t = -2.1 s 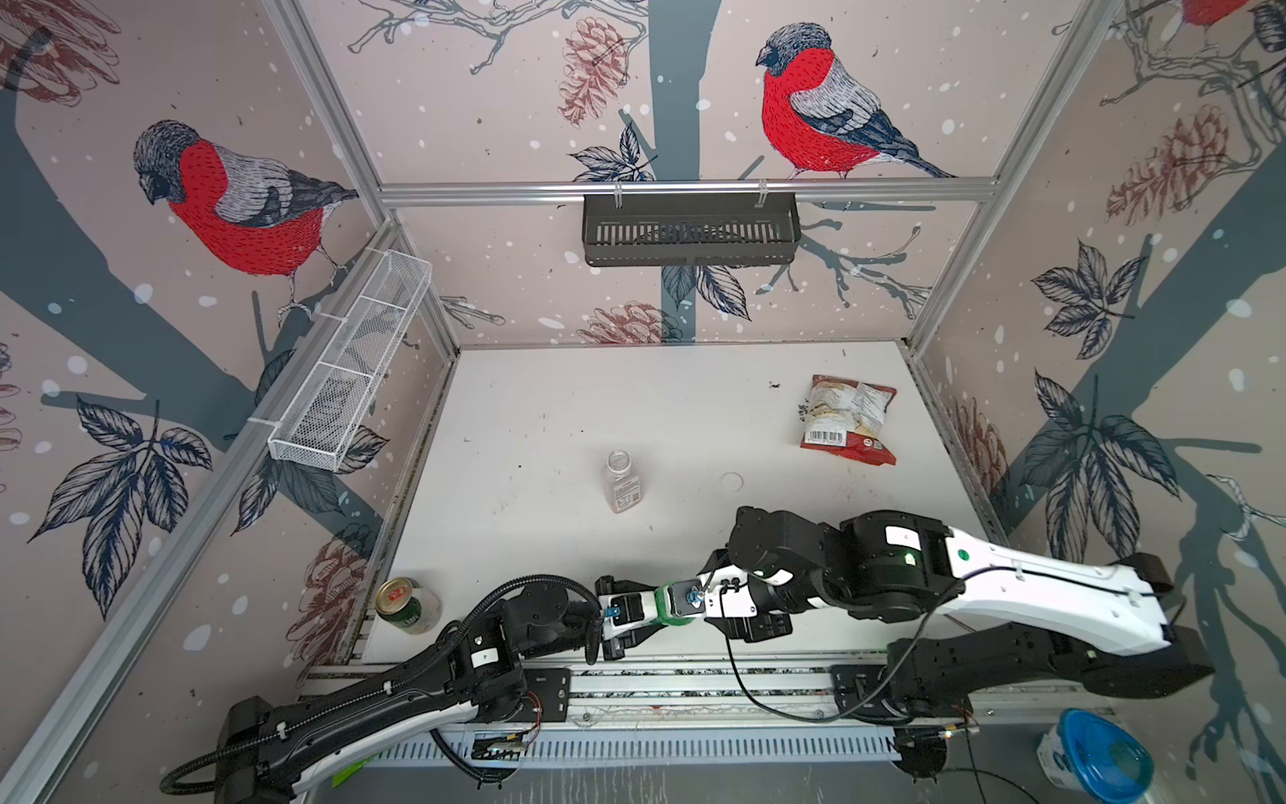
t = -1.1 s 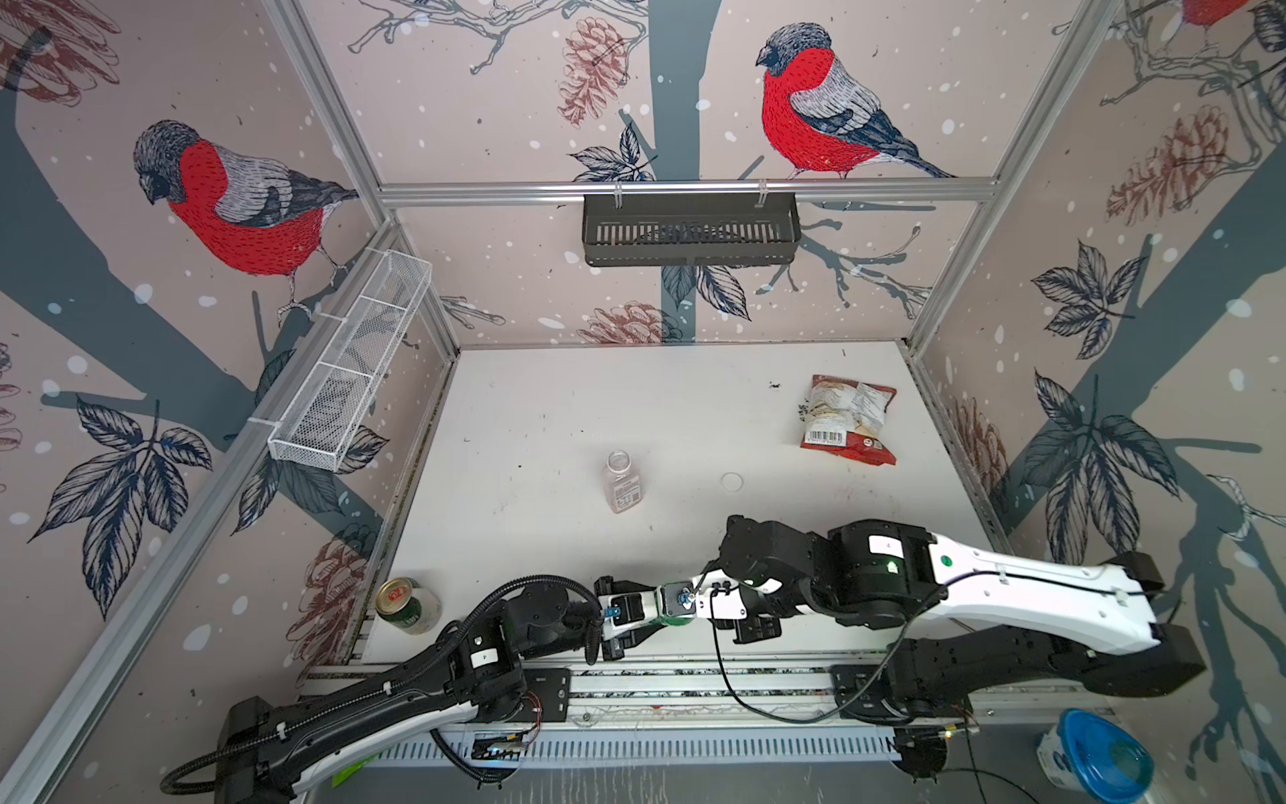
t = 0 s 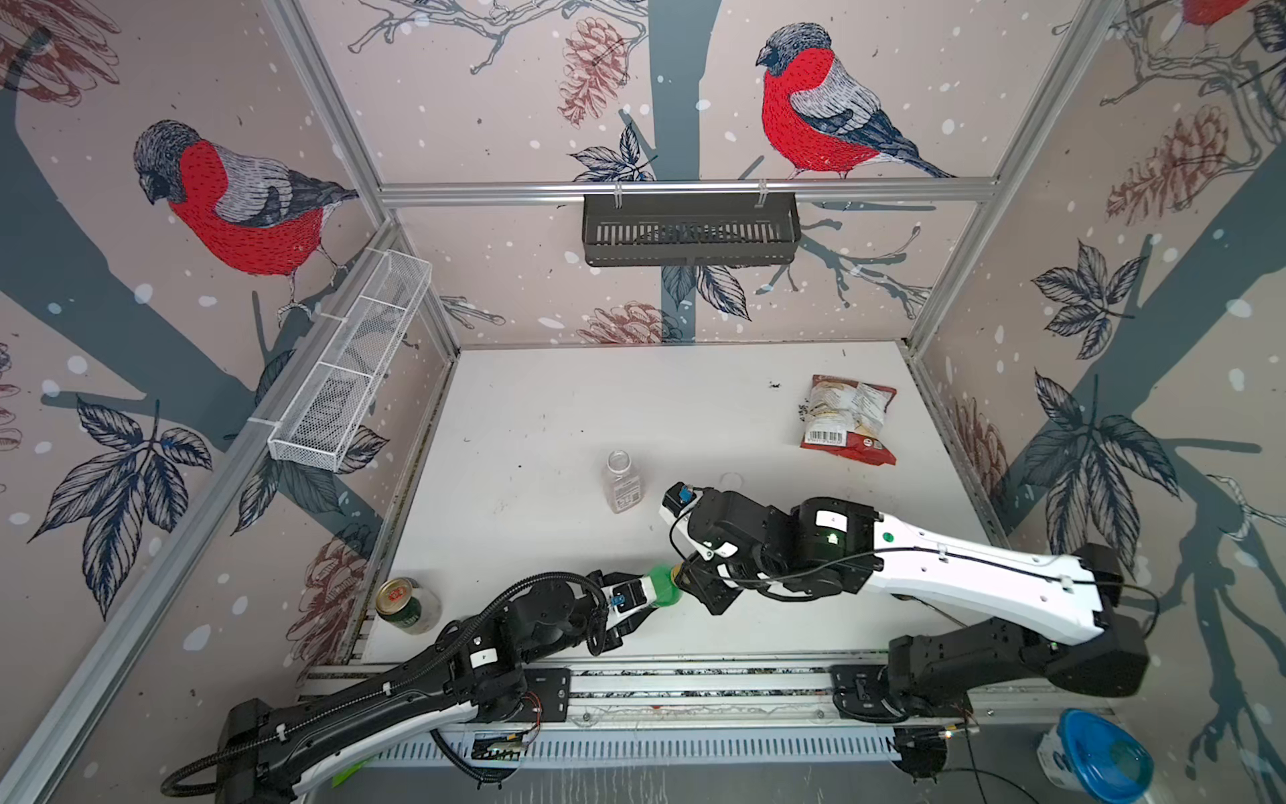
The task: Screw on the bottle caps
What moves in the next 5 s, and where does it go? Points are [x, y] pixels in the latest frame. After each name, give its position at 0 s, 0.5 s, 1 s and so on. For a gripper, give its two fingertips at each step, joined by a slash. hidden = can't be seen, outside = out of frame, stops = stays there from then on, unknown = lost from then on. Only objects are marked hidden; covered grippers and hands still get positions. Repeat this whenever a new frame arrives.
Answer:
green bottle: [655, 589] [661, 595] [667, 601] [668, 606] [669, 608] [665, 607] [661, 600] [663, 602] [668, 606] stops
robot's left gripper: [654, 578]/[662, 602] [662, 576]/[670, 601] [668, 586]/[674, 612] [671, 595]/[675, 621] [672, 596]/[676, 623] [663, 596]/[668, 622] [661, 587]/[667, 612] [659, 588]/[665, 612] [668, 592]/[673, 617] stops
robot's right gripper: [673, 580]/[685, 570] [679, 577]/[707, 554] [716, 614]/[722, 563] [705, 624]/[699, 586] [695, 620]/[690, 597] [689, 607]/[689, 598] [680, 592]/[687, 582] [677, 589]/[688, 583] [676, 595]/[699, 566] [711, 625]/[712, 578] [699, 626]/[693, 590]

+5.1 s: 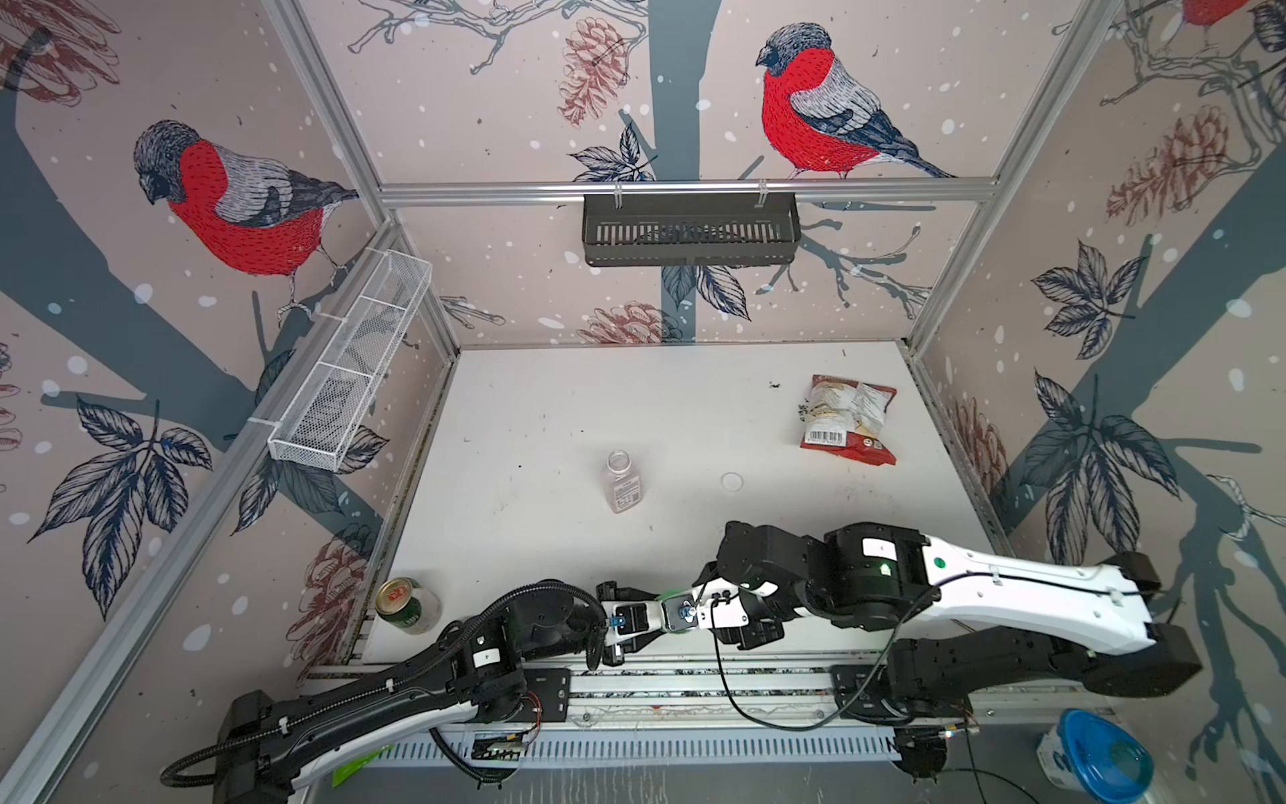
robot's right gripper: [696, 623]/[690, 589] [692, 619]/[689, 599] [683, 606]/[688, 589] [675, 595]/[685, 585] [673, 595]/[686, 592] [708, 591]/[724, 558] [706, 623]/[701, 584] [692, 627]/[687, 601] [688, 612]/[688, 605] [679, 607]/[685, 597] [674, 607]/[685, 605]

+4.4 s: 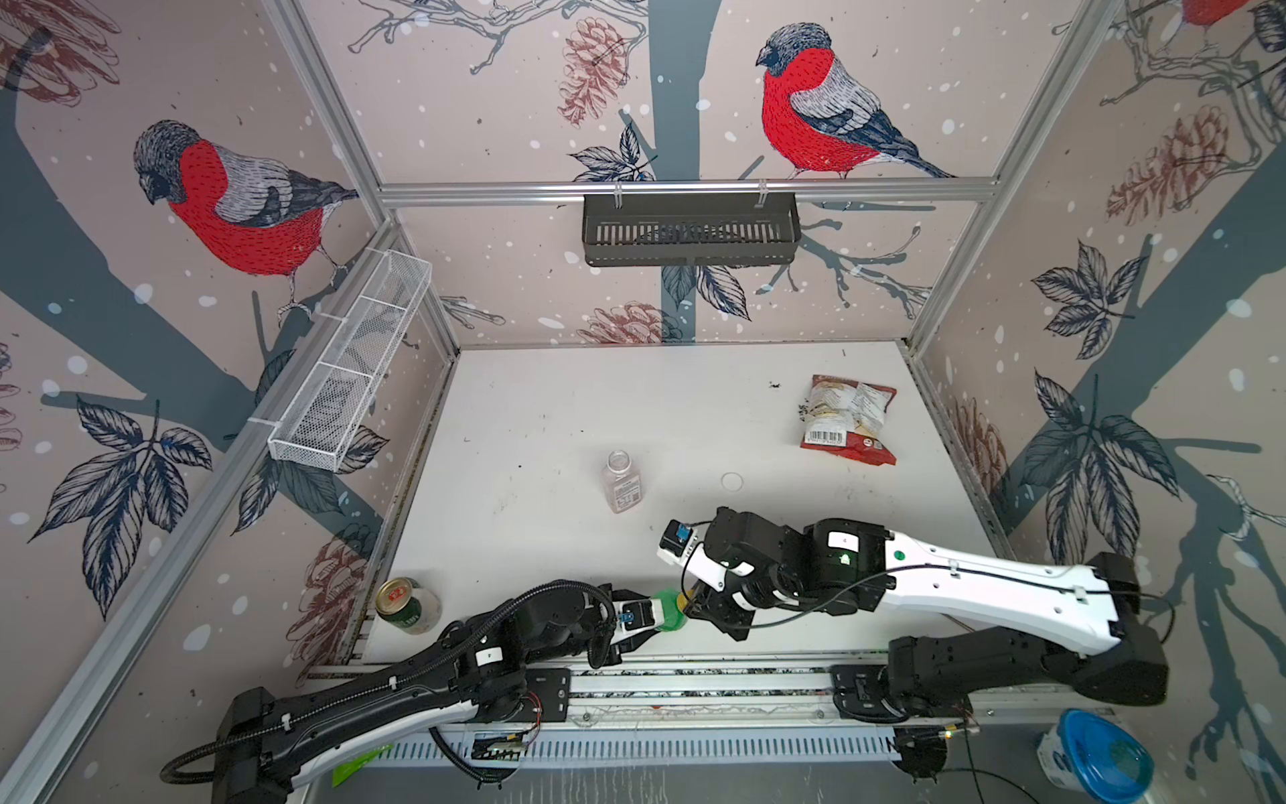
robot's right gripper: [681, 607]/[686, 597] [673, 607]/[684, 604] [671, 575]/[701, 565] [714, 635]/[717, 584] [697, 628]/[693, 594] [690, 620]/[689, 607] [683, 606]/[687, 596] [675, 605]/[684, 601] [681, 559]/[705, 542] [711, 626]/[711, 580] [693, 630]/[689, 599]

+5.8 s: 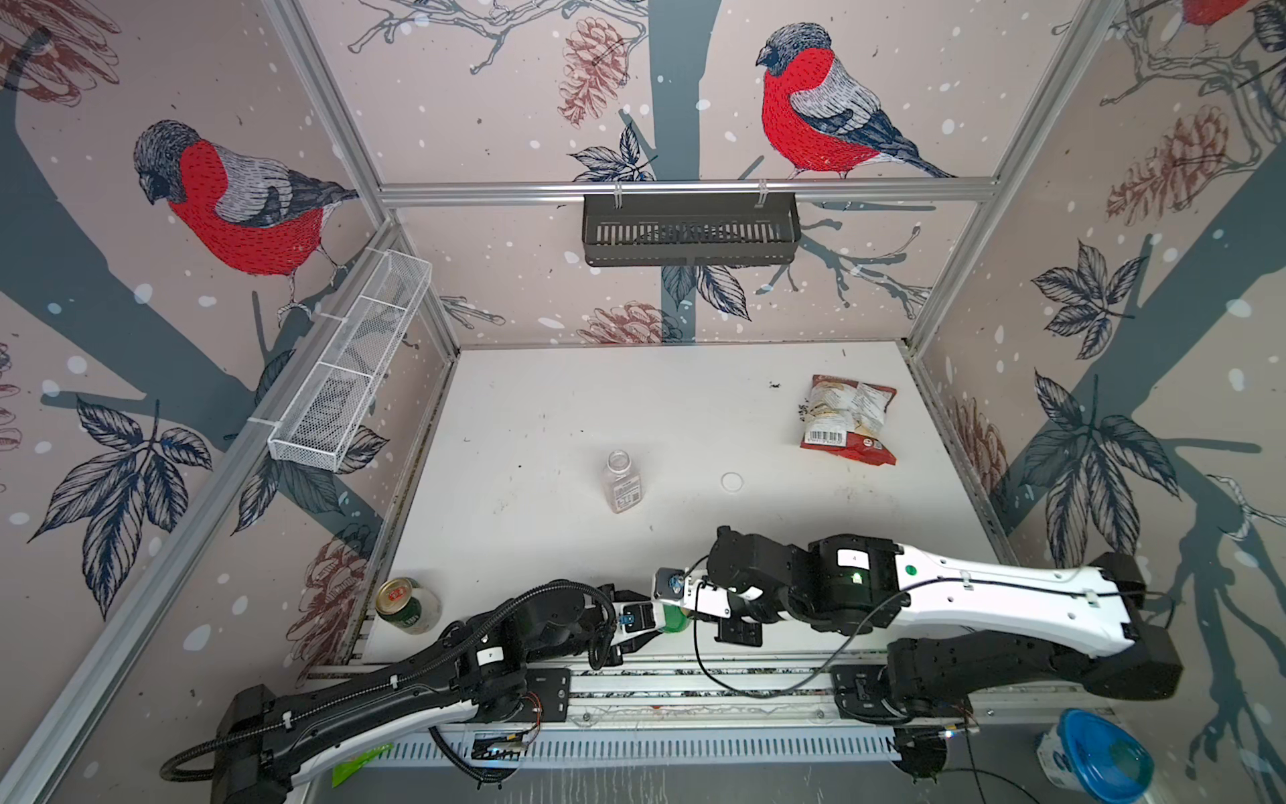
robot's right gripper: [684, 607]/[685, 598] [676, 605]/[684, 596] [675, 611]/[686, 607] [699, 607]/[713, 568] [693, 625]/[696, 585] [686, 613]/[686, 607] [676, 607]/[682, 599] [670, 608]/[682, 604] [705, 607]/[715, 568] [700, 630]/[695, 593] [690, 623]/[686, 604]

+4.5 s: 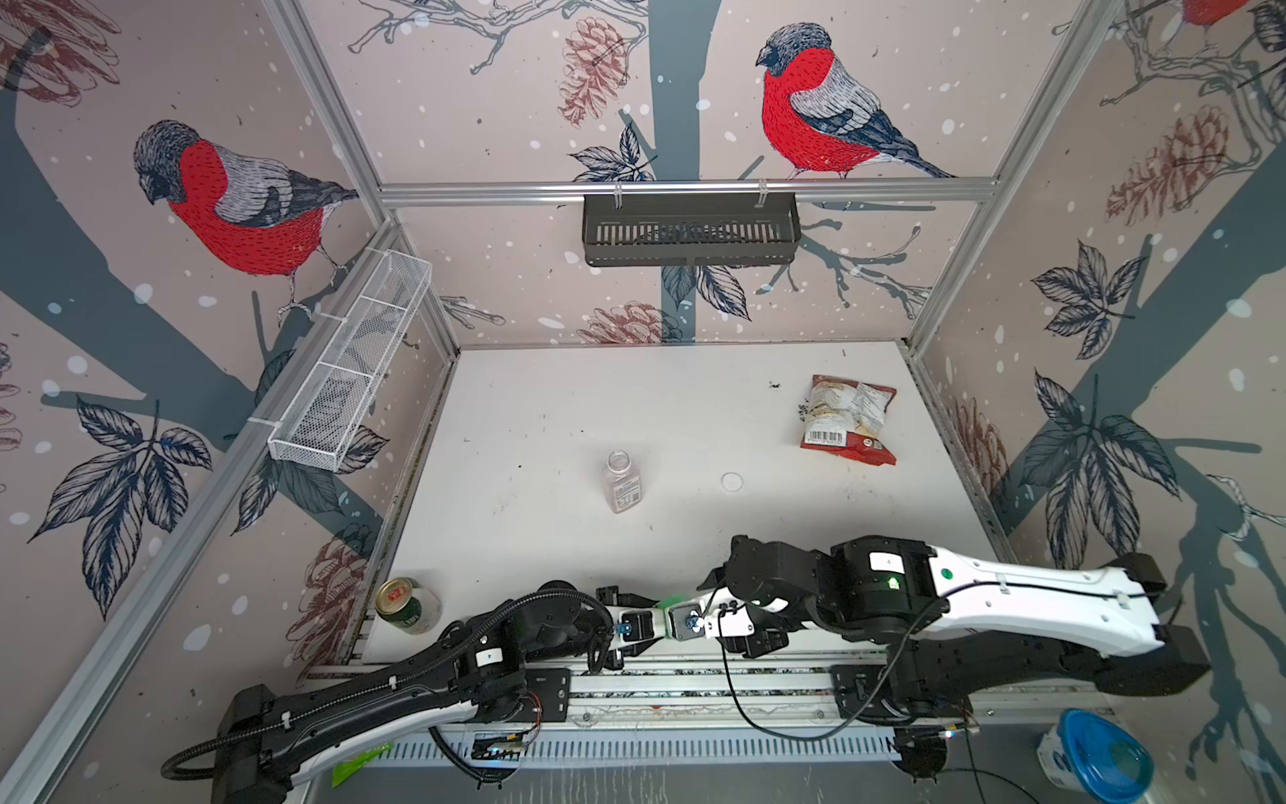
robot's right gripper: [700, 630]/[695, 593] [690, 623]/[686, 604] [685, 614]/[685, 610] [705, 595]/[713, 560] [711, 620]/[714, 566] [691, 645]/[685, 600] [682, 630]/[680, 610] [682, 631]/[682, 603] [680, 628]/[681, 607] [689, 630]/[691, 594] [679, 630]/[680, 605]

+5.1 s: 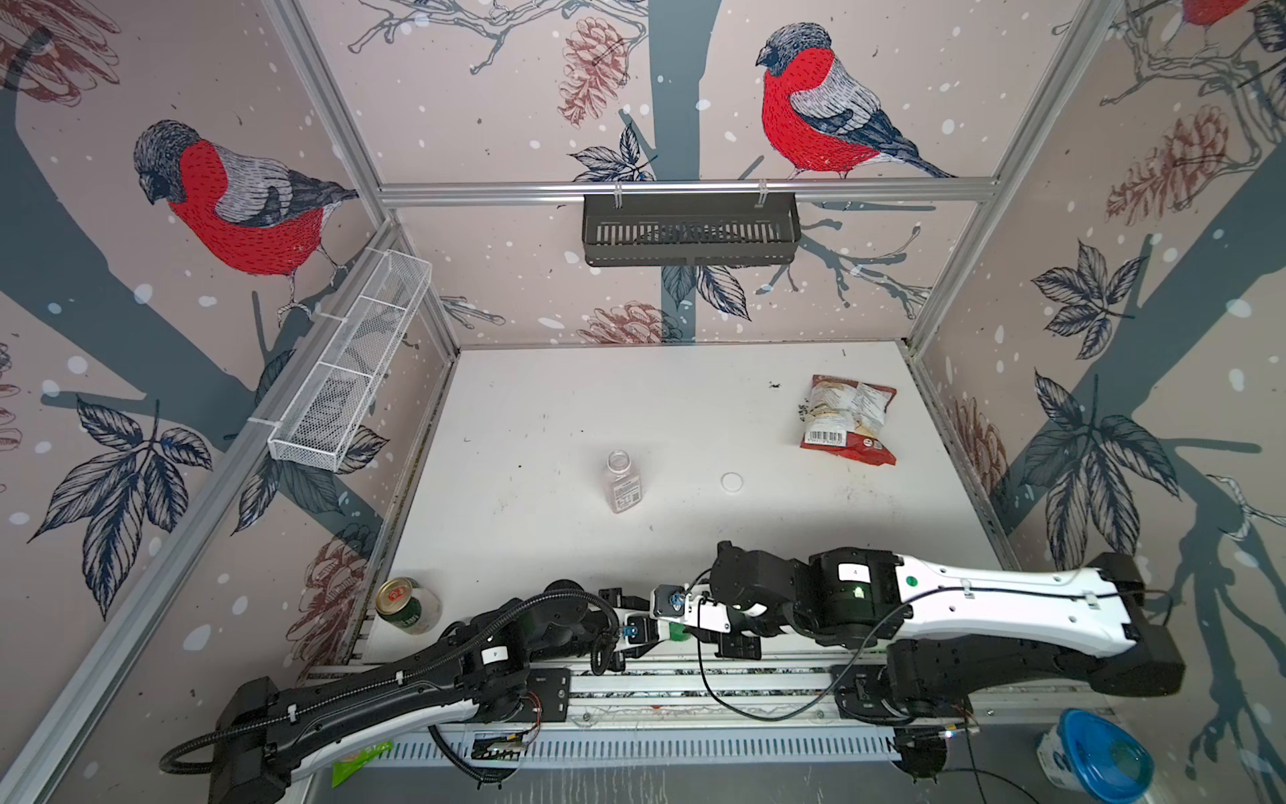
green bottle: [673, 621] [671, 617] [679, 598] [710, 557] [753, 502] [776, 487] stops
robot's left gripper: [671, 609]/[673, 632] [669, 600]/[673, 632] [669, 588]/[675, 640] [669, 585]/[676, 640] [669, 584]/[676, 639] [669, 585]/[676, 640] [669, 585]/[676, 640] [669, 585]/[676, 640] [669, 585]/[676, 640] stops
robot's right gripper: [679, 627]/[680, 607] [684, 613]/[686, 595] [691, 601]/[694, 583] [721, 551]/[728, 537] [761, 498]/[772, 489] [789, 477]/[801, 475] [787, 471]/[799, 470] [780, 473]/[803, 471] [776, 466]/[809, 462] [776, 453]/[808, 447] [759, 508]/[765, 492]

